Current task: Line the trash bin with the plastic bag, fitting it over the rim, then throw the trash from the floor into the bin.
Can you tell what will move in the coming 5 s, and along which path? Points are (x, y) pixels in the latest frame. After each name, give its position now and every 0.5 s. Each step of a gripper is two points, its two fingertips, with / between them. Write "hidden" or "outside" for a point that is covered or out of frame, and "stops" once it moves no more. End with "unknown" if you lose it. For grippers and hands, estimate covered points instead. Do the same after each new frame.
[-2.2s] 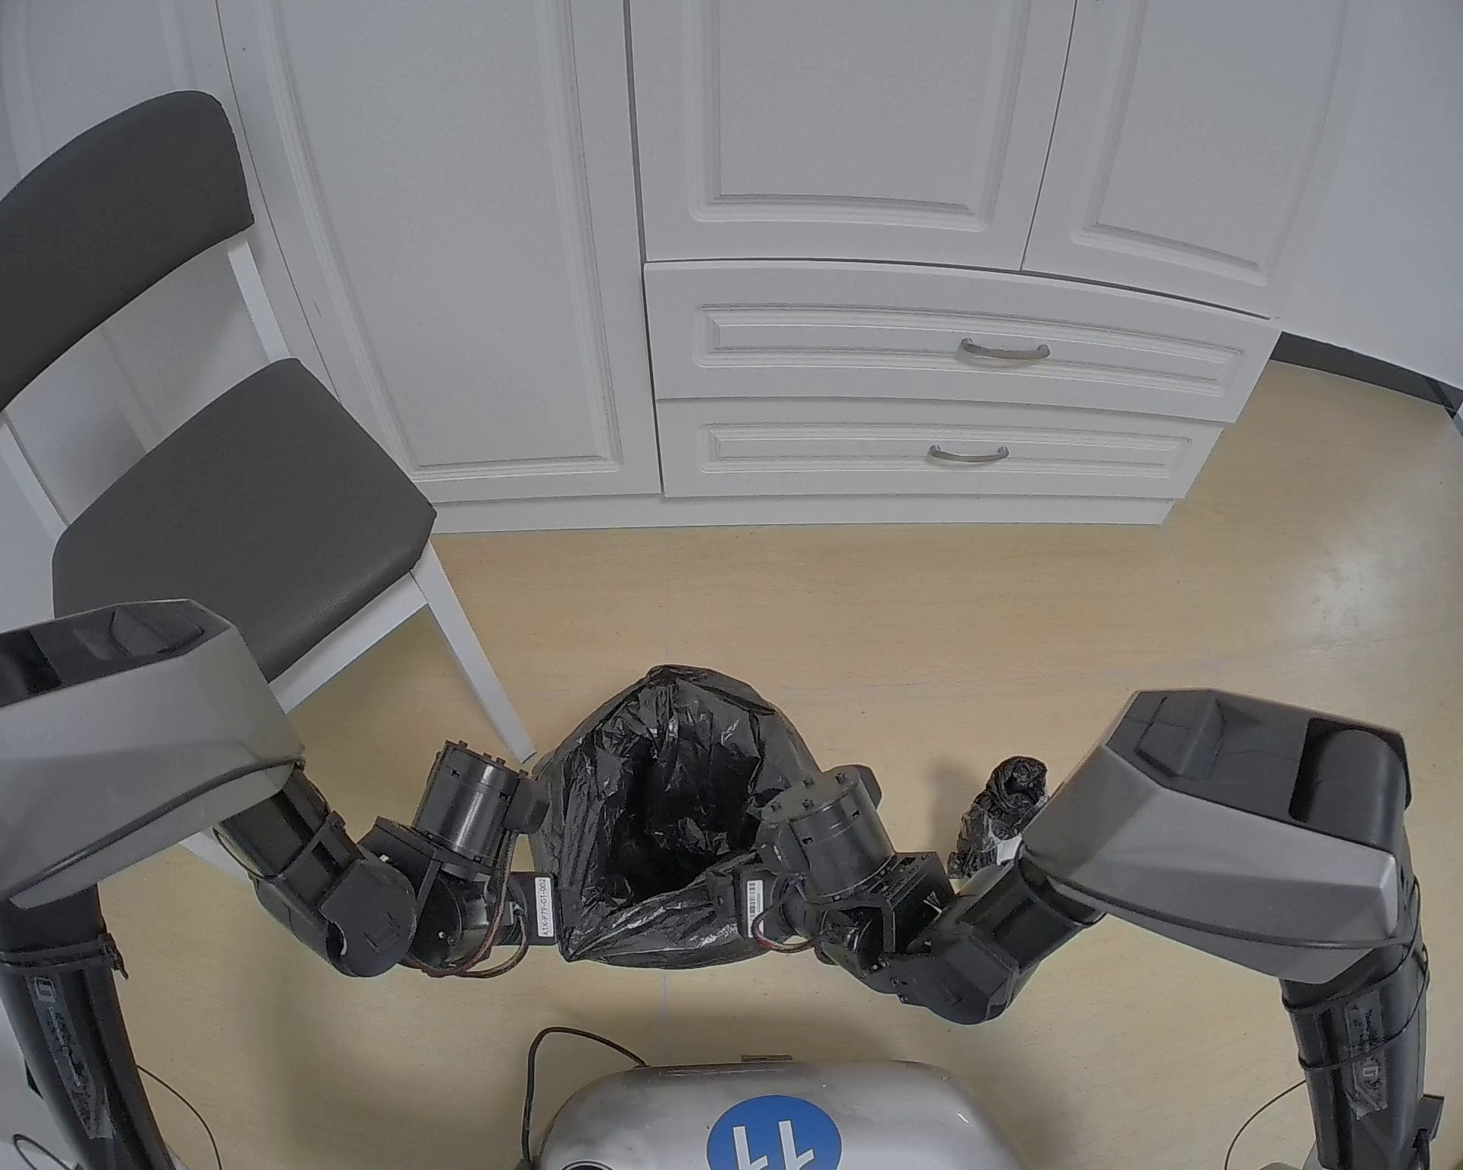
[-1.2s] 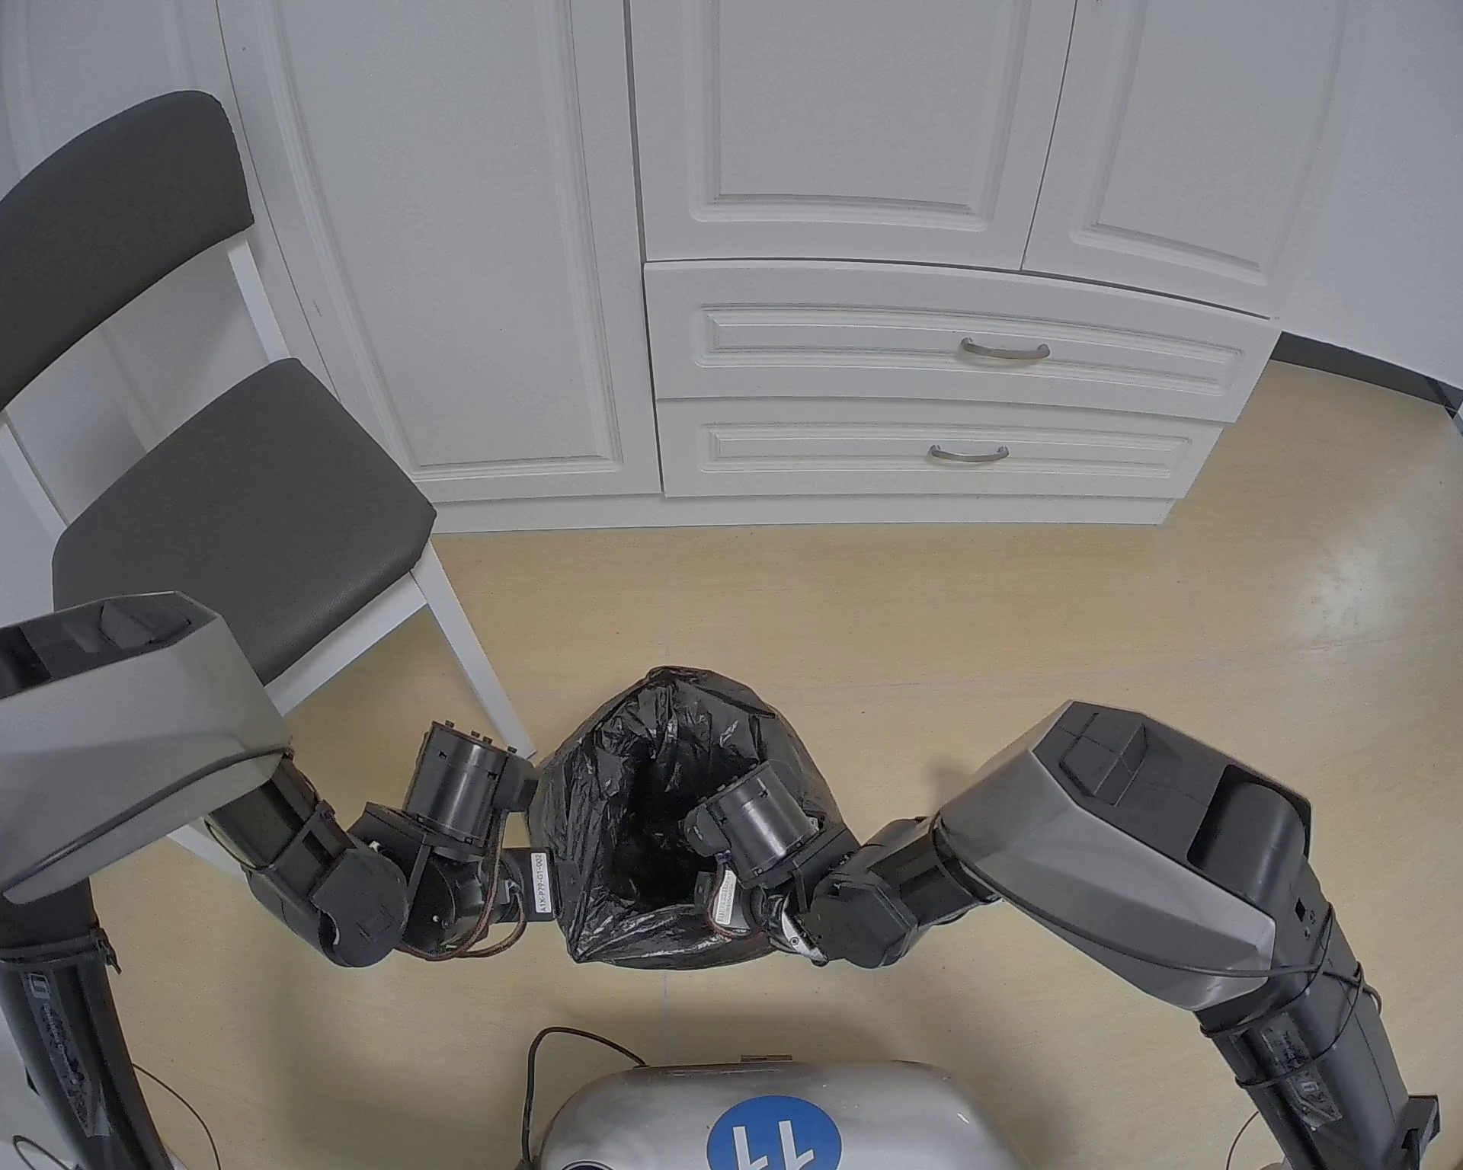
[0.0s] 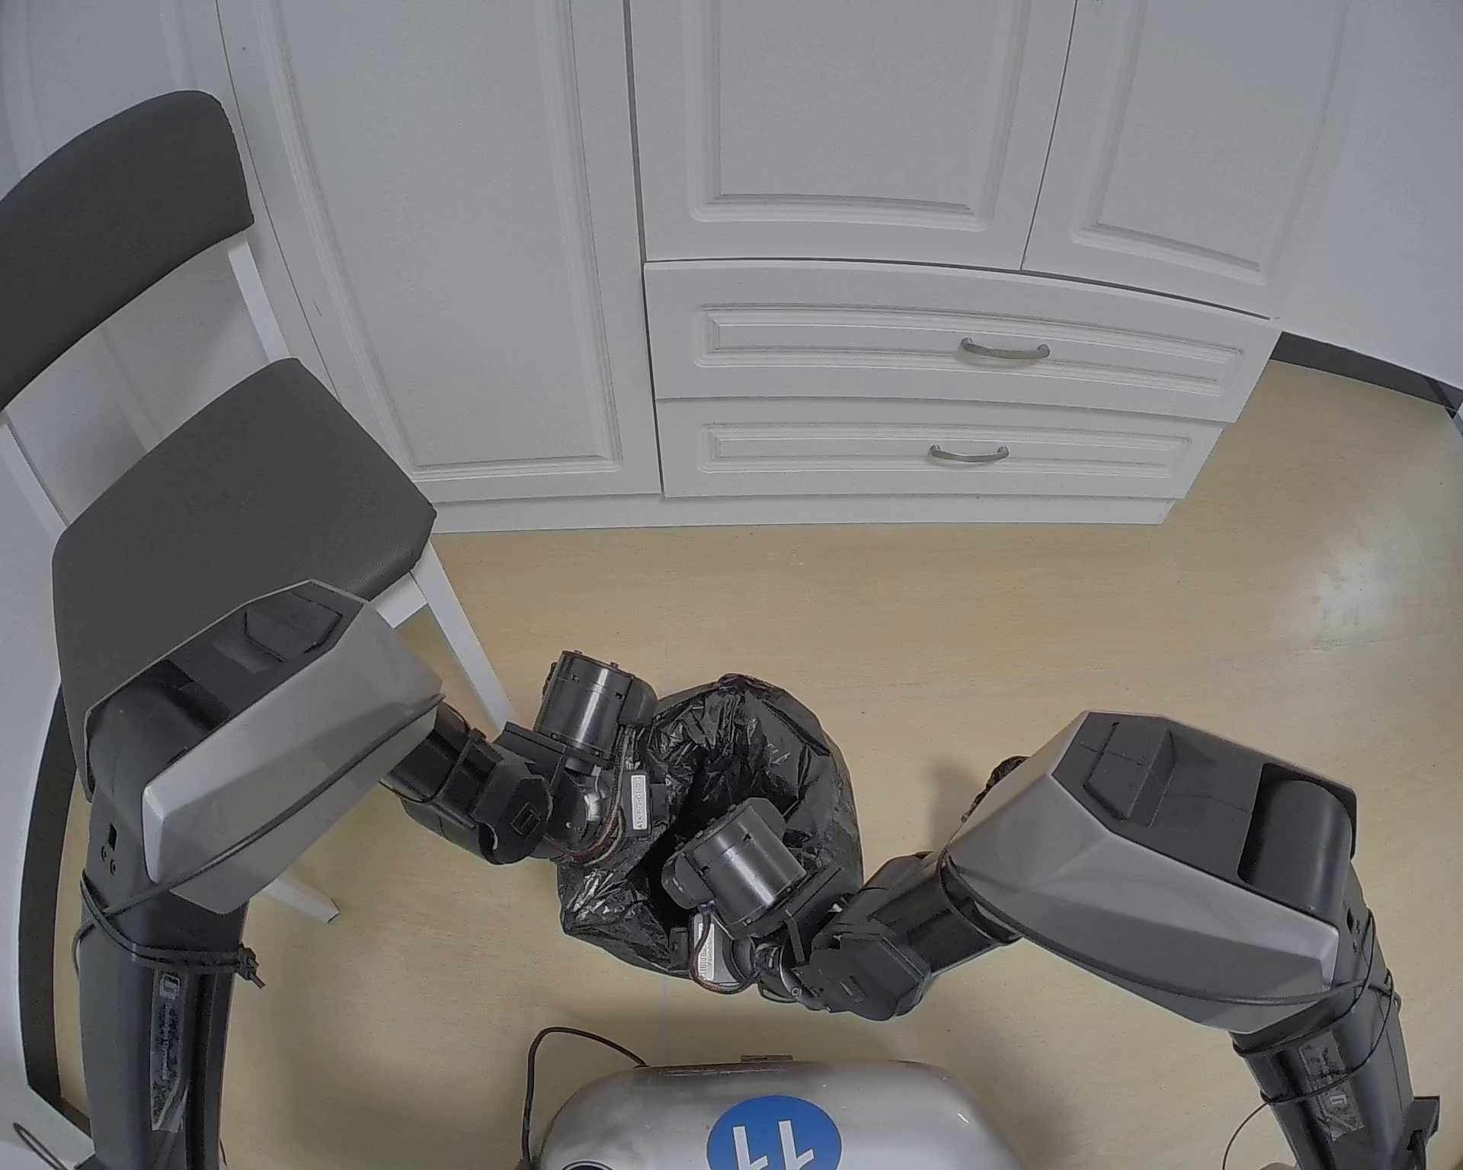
black plastic bin liner: (711, 830) (704, 825) (690, 807) (681, 794) (689, 797) (694, 797) stops
round trash bin: (711, 825) (706, 823) (692, 807) (683, 796) (689, 800) (694, 802) stops
robot's left gripper: (543, 800)/(651, 798) (489, 776)/(593, 774) (447, 732)/(552, 726) (428, 745)/(531, 738) (437, 808)/(536, 802) (439, 809)/(536, 798) (431, 797)/(529, 785) stops
robot's right gripper: (682, 938)/(797, 935) (682, 934)/(797, 932) (684, 934)/(798, 932) (690, 921)/(804, 920) (704, 888)/(819, 892) (737, 812)/(852, 827) (741, 762)/(845, 789) (797, 711)/(892, 748) (793, 702)/(889, 741) (755, 777)/(854, 806) (797, 733)/(891, 768)

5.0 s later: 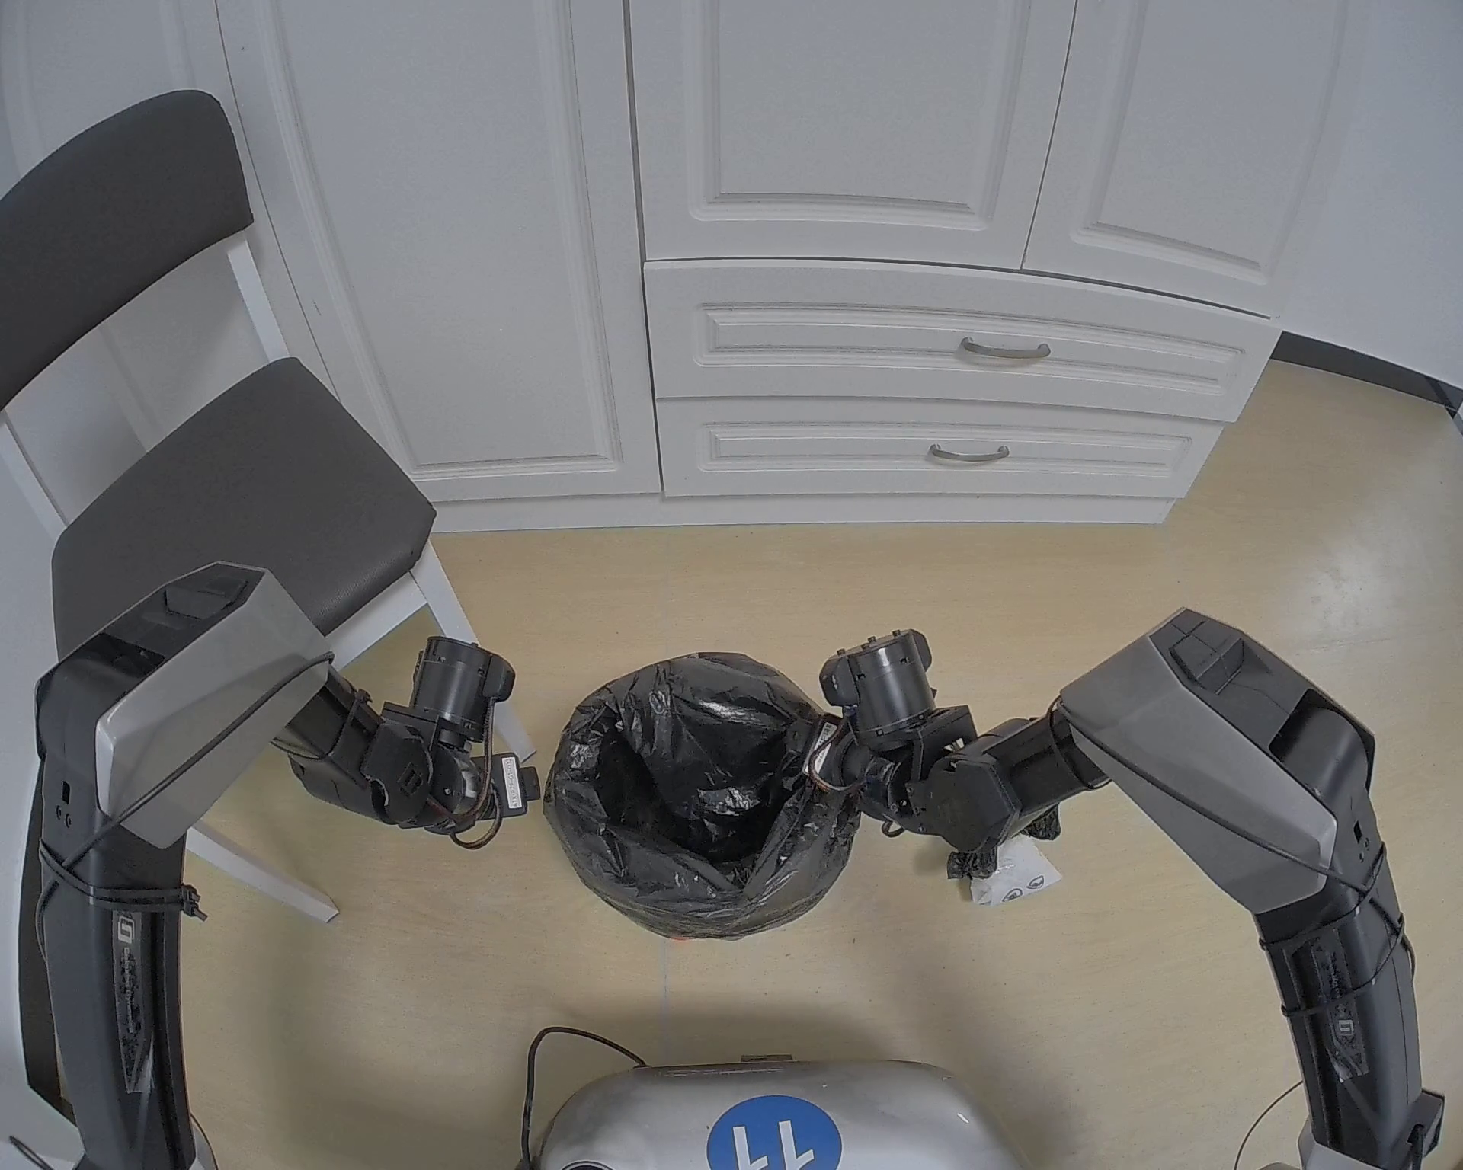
robot's left gripper: (427, 801)/(526, 788) (428, 799)/(527, 787) (426, 795)/(525, 783) (426, 795)/(525, 783) (432, 798)/(532, 786) (431, 788)/(531, 775) (456, 766)/(561, 758) (466, 767)/(573, 761) (450, 768)/(556, 760) (449, 771)/(556, 764) (439, 775)/(552, 771)
robot's right gripper: (797, 733)/(891, 768) (781, 730)/(879, 766) (811, 716)/(903, 755) (825, 714)/(914, 753) (826, 731)/(913, 769) (825, 728)/(914, 766) (796, 718)/(894, 755) (729, 760)/(833, 771) (753, 732)/(853, 734) (763, 715)/(862, 725) (783, 754)/(894, 752)

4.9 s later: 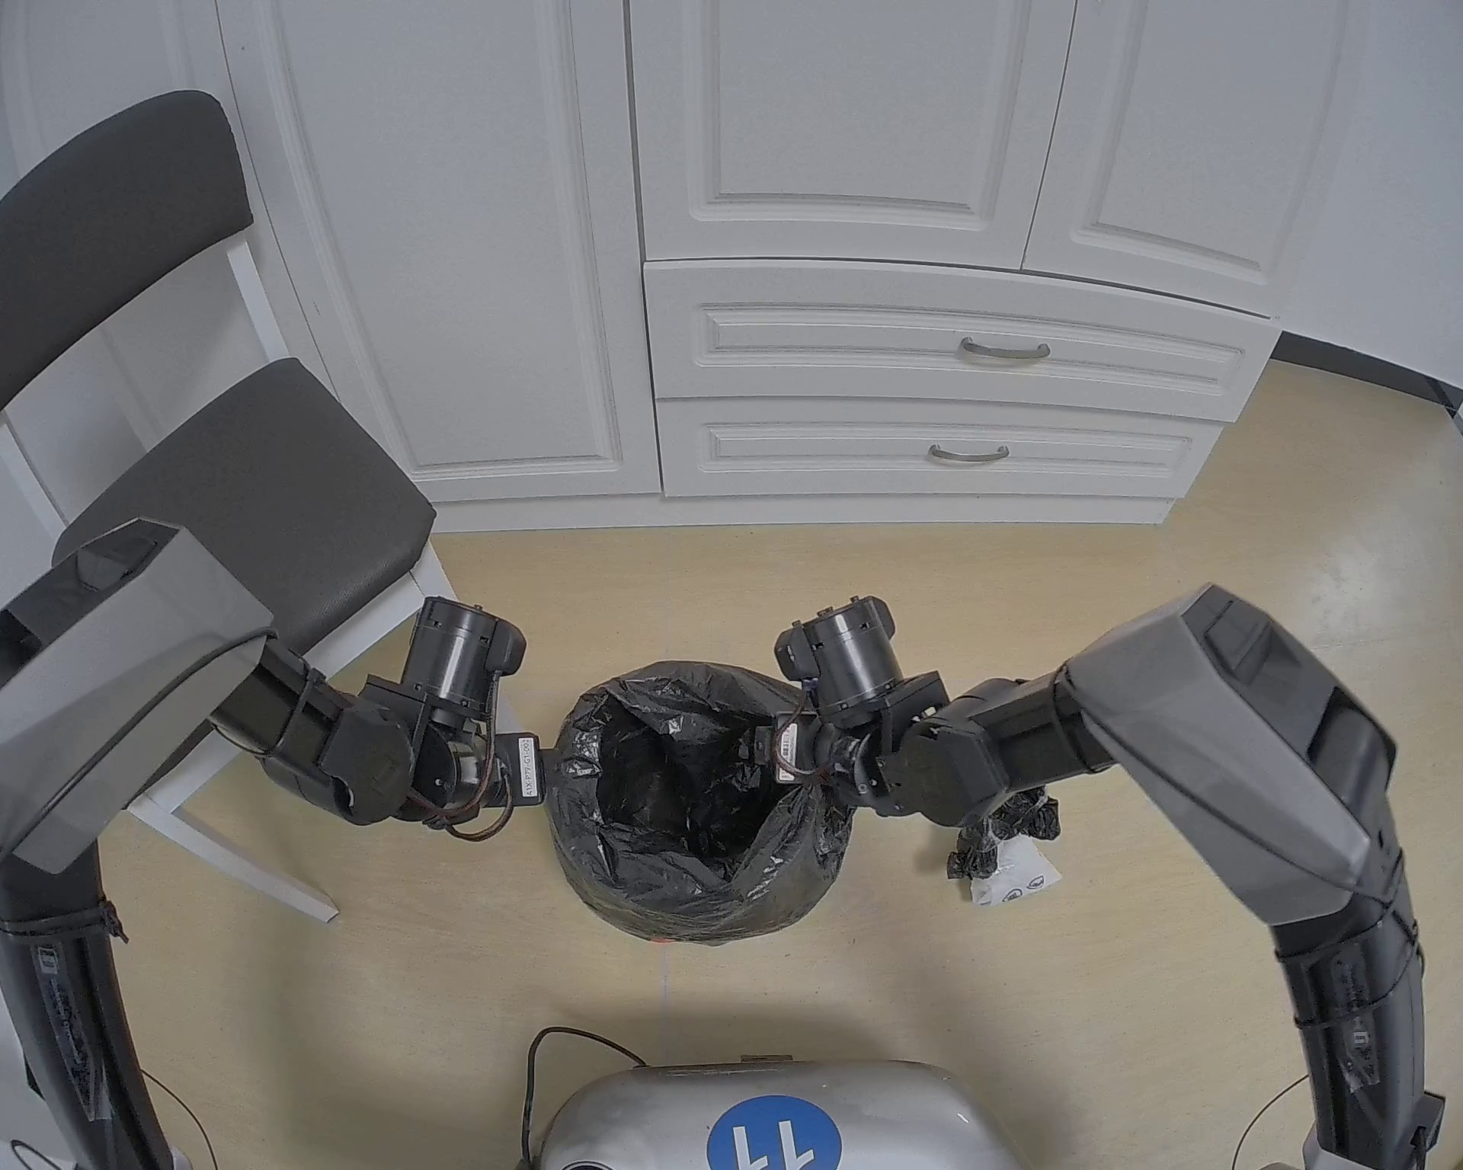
robot's left gripper: (439, 773)/(550, 768) (414, 782)/(536, 780) (310, 819)/(440, 833) (239, 784)/(371, 842) (210, 750)/(342, 809) (240, 769)/(372, 796) (262, 765)/(397, 770) (258, 761)/(393, 764) (257, 759)/(392, 762) (245, 747)/(378, 748) (244, 748)/(376, 749)
robot's right gripper: (769, 736)/(879, 737) (865, 785)/(980, 778) (1091, 825)/(1185, 784) (1160, 798)/(1248, 753) (1154, 826)/(1243, 792) (1108, 787)/(1197, 791) (1074, 820)/(1158, 826) (1031, 805)/(1109, 816) (1001, 756)/(1077, 764) (983, 779)/(1054, 799) (991, 790)/(1038, 804)

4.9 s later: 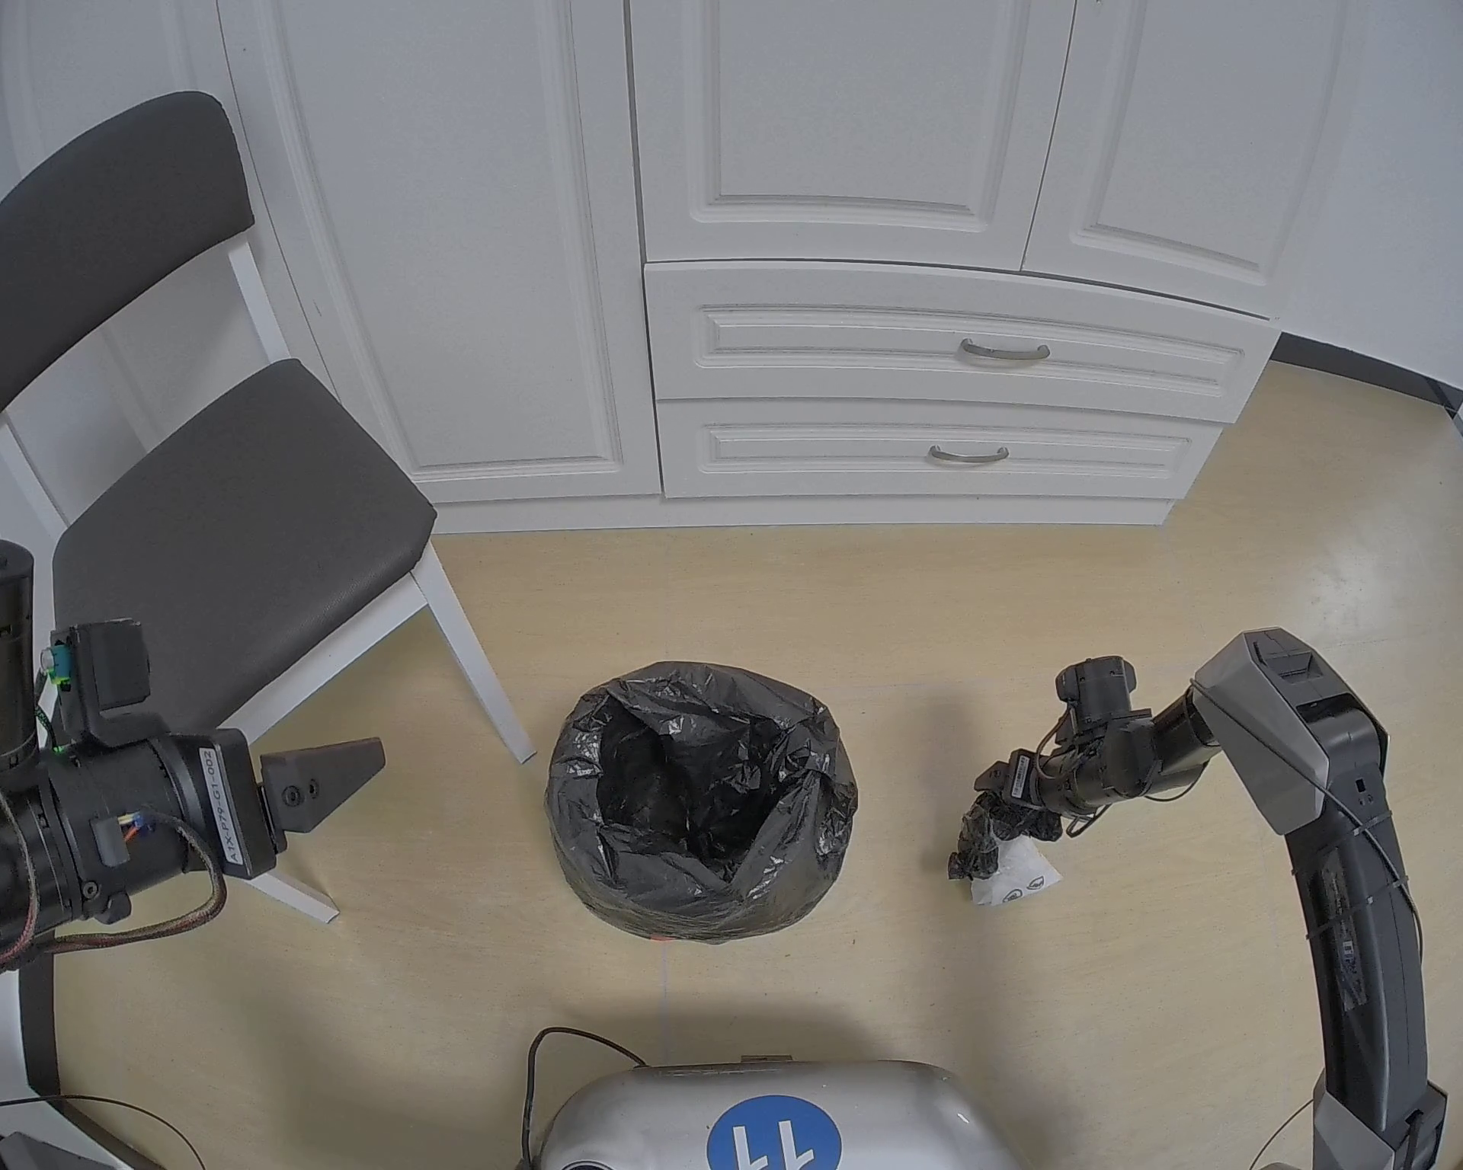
crumpled black and white trash: (1006, 832) (1012, 843) (1041, 851) (1071, 827) (1104, 753) (1031, 667) (823, 494) (686, 569) (676, 594) (684, 632) (704, 733)
robot's left gripper: (244, 747)/(376, 748) (239, 745)/(370, 746) (227, 735)/(358, 739) (189, 711)/(314, 717) (142, 681)/(258, 693) (132, 678)/(246, 691) (122, 672)/(235, 684) (106, 666)/(218, 681) stops
robot's right gripper: (981, 787)/(1047, 806) (1014, 798)/(1018, 799) (1040, 814)/(1045, 814) (1065, 798)/(1070, 797) (1116, 711)/(1121, 709) (1046, 626)/(1052, 623) (844, 452)/(853, 452) (715, 526)/(722, 530) (714, 536)/(720, 542) (730, 533)/(735, 540) (742, 674)/(746, 679)

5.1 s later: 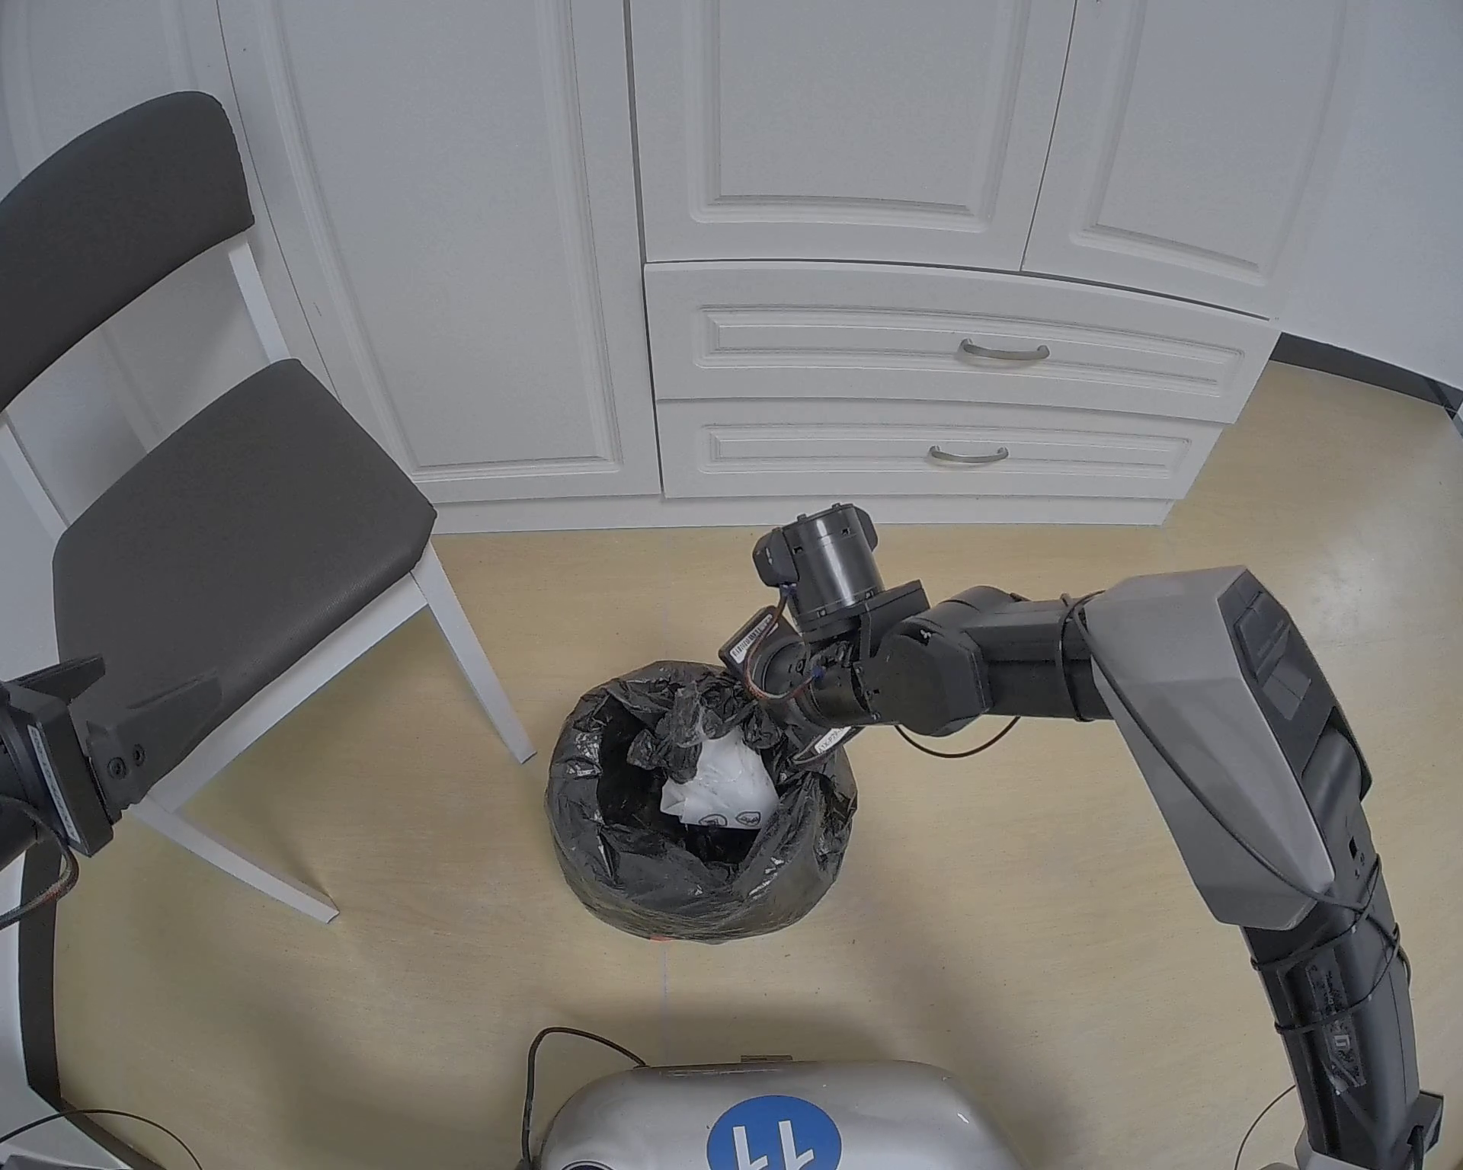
crumpled black and white trash: (709, 756) (715, 780) (721, 804) (714, 810) (703, 812) stops
robot's left gripper: (99, 664)/(211, 679) (99, 664)/(210, 678) (97, 663)/(208, 680) (94, 664)/(205, 684) (95, 670)/(206, 691) (87, 677)/(201, 700) (30, 722)/(134, 747) outside/(55, 865) (18, 965)/(113, 990) (23, 970)/(115, 992) (9, 968)/(97, 981)
robot's right gripper: (745, 688)/(749, 693) (735, 738)/(740, 743) (706, 708)/(779, 780) (710, 623)/(795, 708) (764, 571)/(880, 639) (968, 576)/(1091, 590) (1307, 614)/(1389, 617) outside (1402, 953)/outside (1386, 971)/(1456, 930) (1385, 972)/(1456, 930)

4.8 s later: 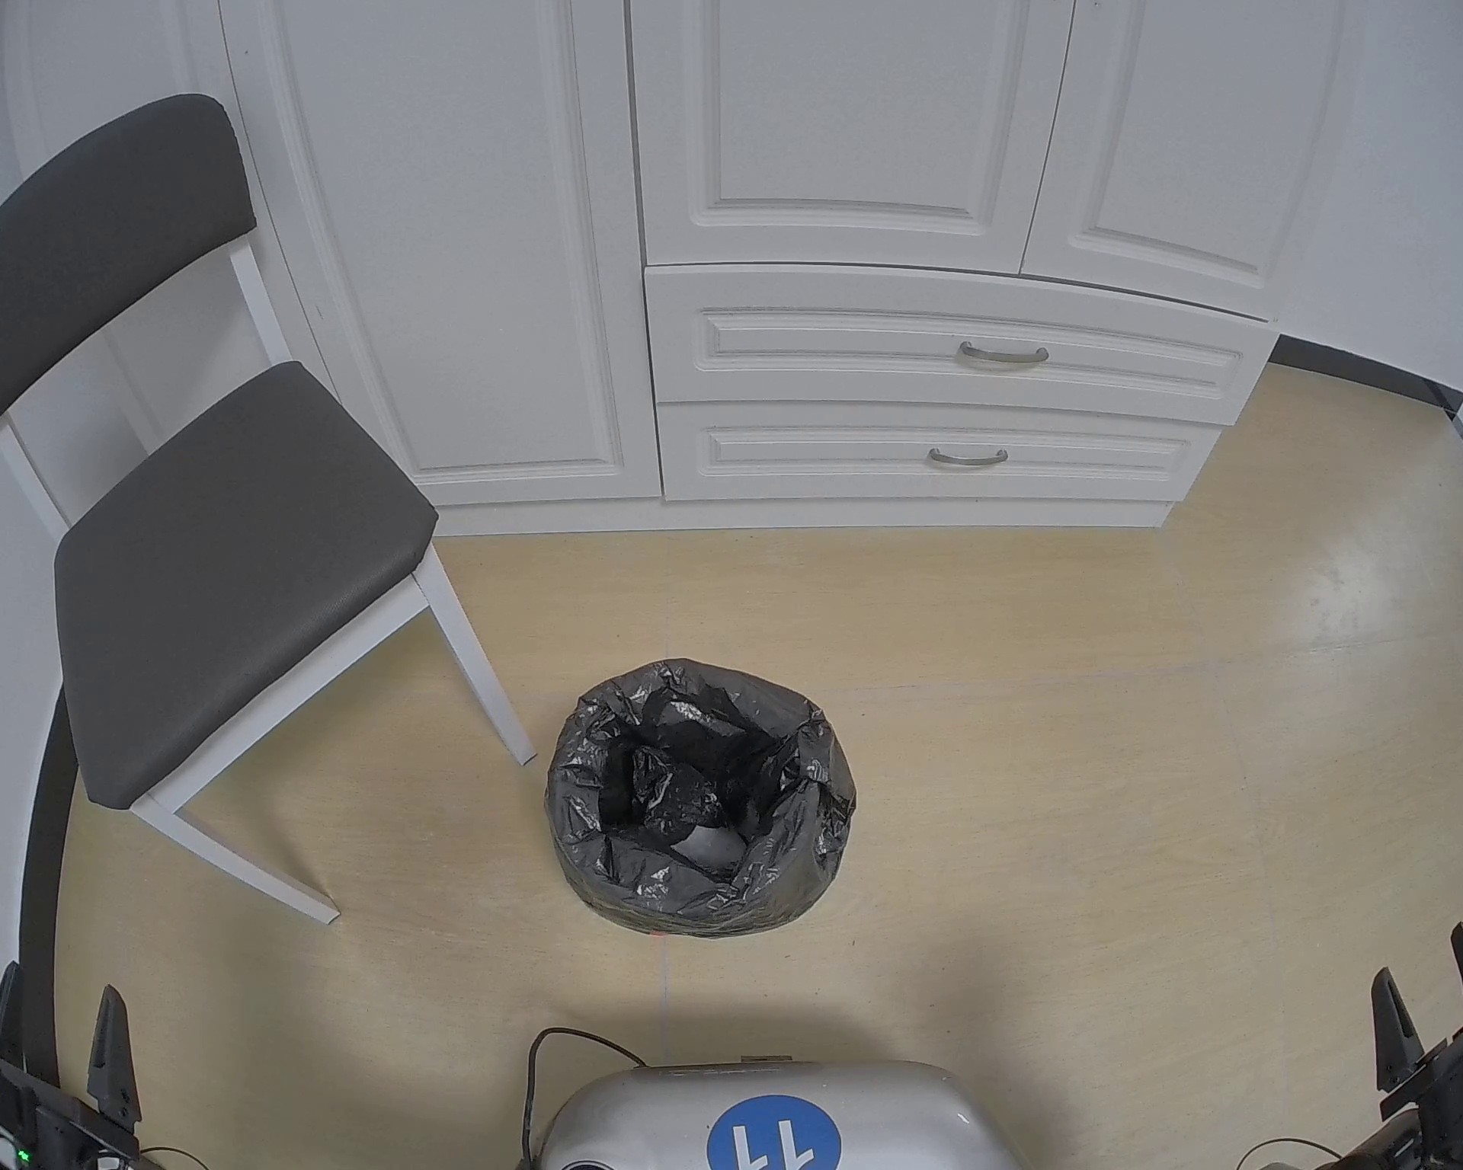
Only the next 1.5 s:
robot's left gripper: (20, 969)/(112, 990) (12, 969)/(99, 982) (68, 982)/(178, 1041) (68, 982)/(177, 1040)
robot's right gripper: (1384, 973)/(1456, 930) (1385, 972)/(1456, 931) (1359, 1000)/(1440, 942) (1359, 1000)/(1437, 945)

